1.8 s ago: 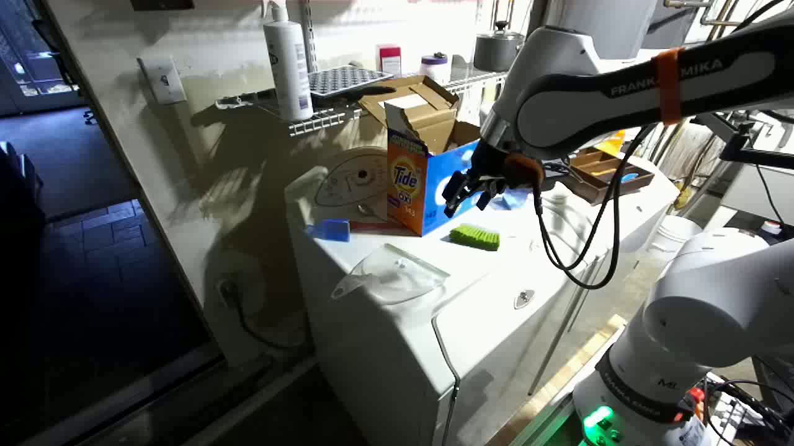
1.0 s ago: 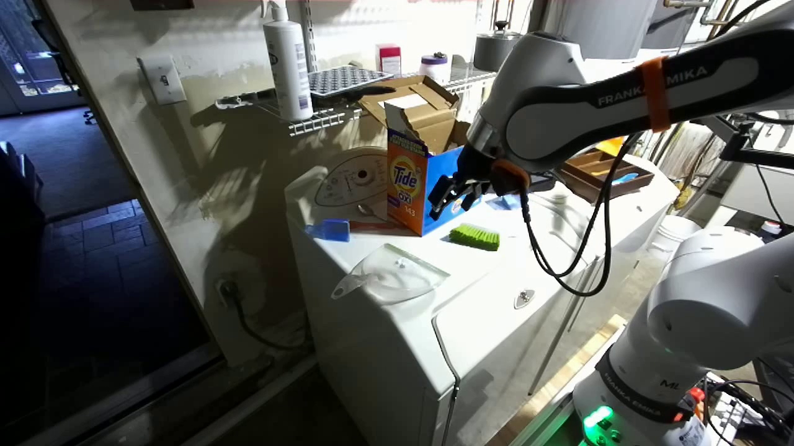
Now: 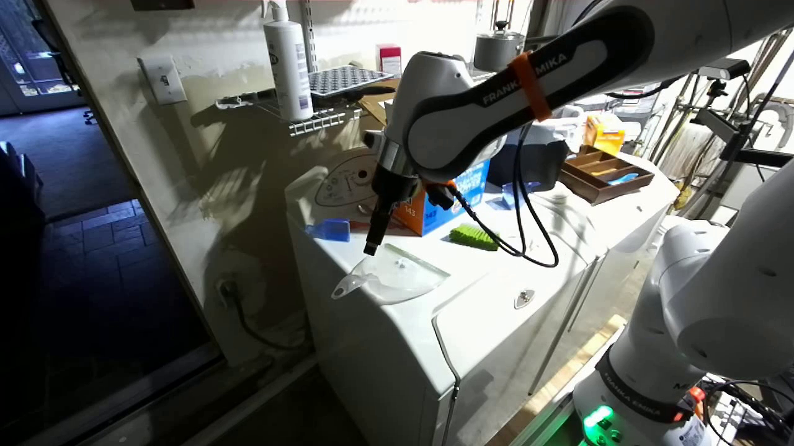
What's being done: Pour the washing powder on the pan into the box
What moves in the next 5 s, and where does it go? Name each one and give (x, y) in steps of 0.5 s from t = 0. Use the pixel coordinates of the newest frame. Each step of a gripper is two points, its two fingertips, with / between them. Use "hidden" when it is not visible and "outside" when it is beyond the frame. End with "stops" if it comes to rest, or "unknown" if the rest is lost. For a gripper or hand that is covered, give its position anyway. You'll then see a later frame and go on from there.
translucent white dustpan: (393, 276) (393, 276) (393, 276) (393, 276) (393, 276) (395, 277) (398, 278) (400, 277) (402, 271) (405, 260) (415, 250)
gripper: (377, 227)/(369, 252) (372, 236)/(369, 262) (366, 240)/(373, 266) (355, 259)/(375, 283) (353, 271)/(376, 294) (358, 278)/(378, 295) (367, 284)/(377, 292) (367, 282)/(377, 290) (369, 282)/(377, 287) (376, 264)/(384, 269) (378, 252)/(386, 258)

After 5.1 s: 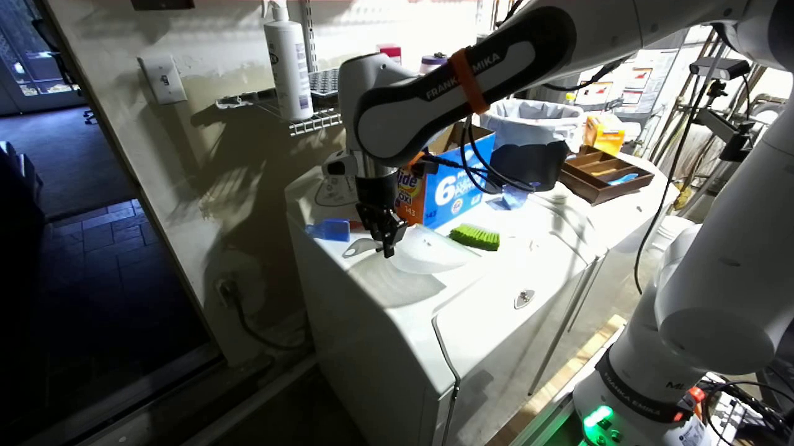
translucent white dustpan: (417, 249) (431, 226) (445, 203) (447, 178) (447, 176) (452, 169) (455, 151) (456, 137) (464, 130) (467, 128) (477, 131)
gripper: (381, 250)/(389, 255) (405, 221)/(413, 226) (404, 198)/(411, 204) (402, 171)/(410, 177) (403, 169)/(410, 176) (409, 161)/(417, 167) (416, 143)/(425, 148) (425, 127)/(435, 131) (437, 118)/(449, 121) (443, 116)/(455, 118) (455, 123)/(469, 124)

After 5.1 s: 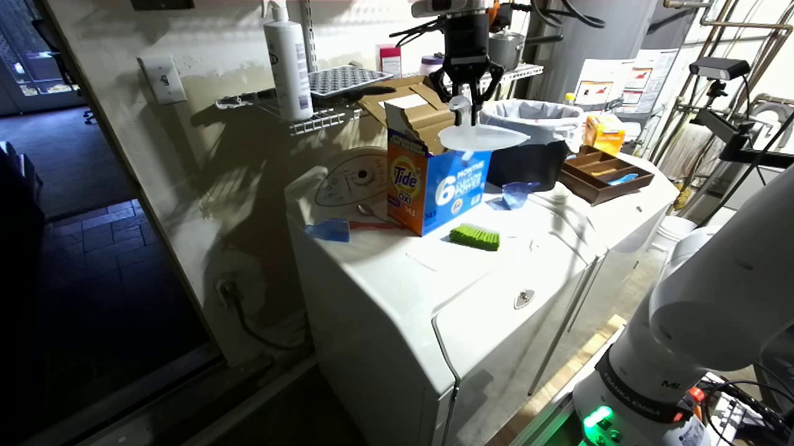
translucent white dustpan: (480, 133) (492, 120) (490, 114) (493, 107) (495, 99) (493, 91) (491, 84) (492, 81) (493, 78) (499, 69) (504, 62)
gripper: (461, 124)/(474, 124) (479, 112)/(493, 109) (483, 105)/(496, 101) (483, 104)/(496, 99) (503, 90)/(515, 82) (502, 83)/(513, 74) (498, 83)/(507, 72) (494, 93)/(501, 82) (505, 76)/(512, 63) (516, 60)/(523, 47) (513, 62)/(521, 50)

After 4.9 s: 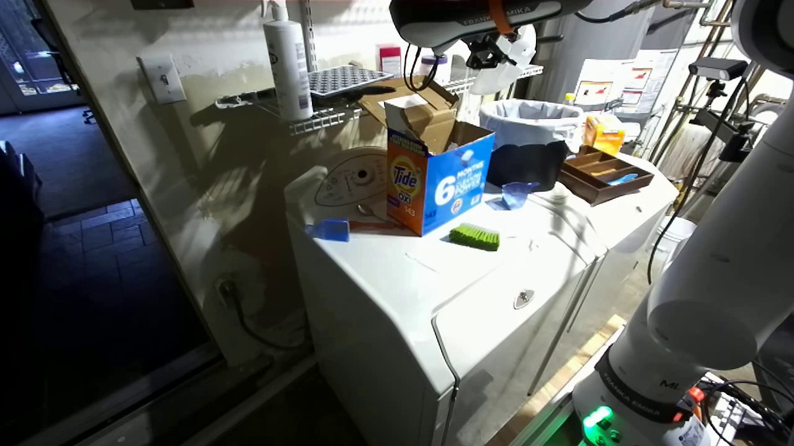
translucent white dustpan: (504, 62) (504, 65) (504, 68) (505, 65) (507, 57) (509, 55) (511, 53) (512, 51) (513, 45) (520, 54) (531, 65)
gripper: (515, 60)/(523, 47) (514, 65)/(522, 53) (512, 71)/(520, 59) (516, 64)/(524, 52) (517, 57)/(525, 44) (518, 52)/(526, 39) (522, 51)/(530, 38) (521, 51)/(530, 38) (521, 47)/(531, 34) (519, 64)/(530, 53) (514, 76)/(527, 68)

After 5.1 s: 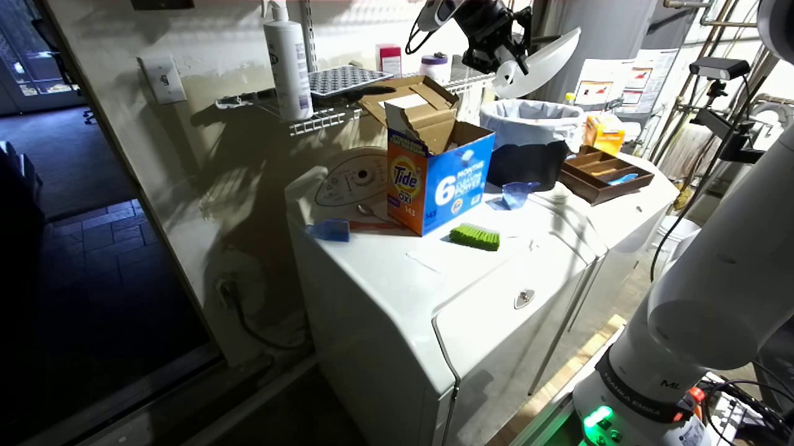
translucent white dustpan: (532, 67) (527, 89) (522, 103) (519, 106) (516, 120) (507, 143) (486, 170) (466, 193) (451, 212) (436, 231) (423, 248)
gripper: (513, 78)/(527, 70) (505, 94)/(518, 90) (487, 91)/(500, 90) (486, 93)/(499, 92) (476, 114)/(489, 113) (467, 135)/(482, 134) (447, 159)/(460, 162) (429, 183)/(442, 187) (415, 201)/(427, 207) (403, 222)/(415, 227) (390, 239)/(401, 244)

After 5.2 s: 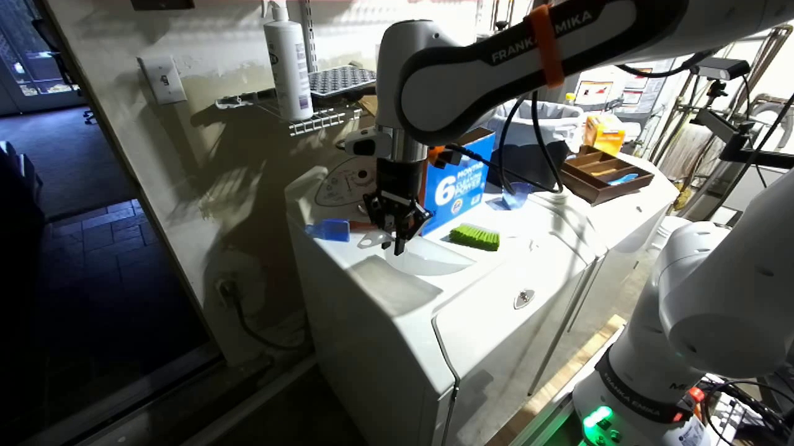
translucent white dustpan: (418, 254) (410, 266) (399, 274) stops
gripper: (388, 246)/(399, 251) (379, 261)/(390, 266) (368, 269)/(378, 274) (367, 273)/(377, 277) (369, 272)/(378, 277) (369, 274)/(378, 278) (365, 270)/(383, 278) (360, 261)/(388, 275) (365, 235)/(397, 250) (376, 205)/(411, 222) (390, 189)/(425, 206)

